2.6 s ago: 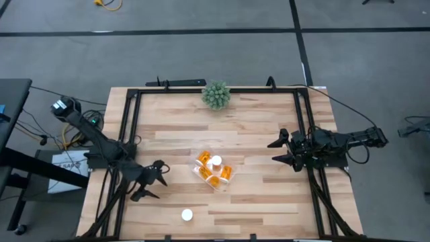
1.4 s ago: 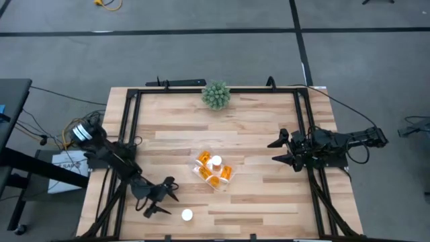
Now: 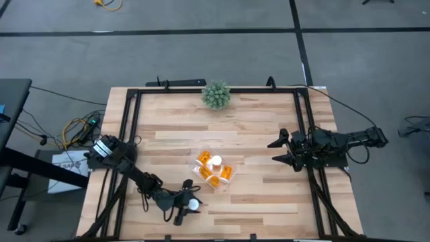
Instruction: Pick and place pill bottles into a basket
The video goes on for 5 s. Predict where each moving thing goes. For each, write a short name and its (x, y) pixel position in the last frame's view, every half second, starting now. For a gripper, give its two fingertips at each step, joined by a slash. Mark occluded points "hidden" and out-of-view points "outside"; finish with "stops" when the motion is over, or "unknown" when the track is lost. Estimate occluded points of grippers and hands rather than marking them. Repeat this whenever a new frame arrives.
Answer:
white-capped orange pill bottle: (193, 204) (207, 193) (220, 181) (225, 169) (223, 166) stops
robot's left gripper: (203, 204)/(201, 211) (216, 190)/(216, 197) (234, 180)/(234, 188) (234, 166)/(235, 173) (230, 162)/(231, 169) (227, 158)/(230, 170) (223, 152)/(226, 165) (202, 148)/(205, 160) (182, 144)/(183, 156) (176, 148)/(174, 160) (171, 149)/(167, 161)

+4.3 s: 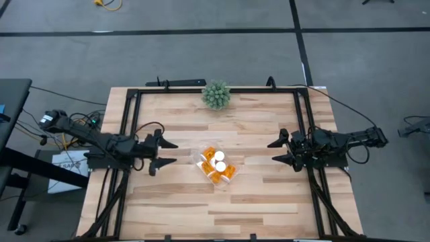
robot's left gripper: (178, 147)/(177, 159) (173, 149)/(170, 161) (169, 146)/(166, 159) (169, 149)/(165, 162) stops

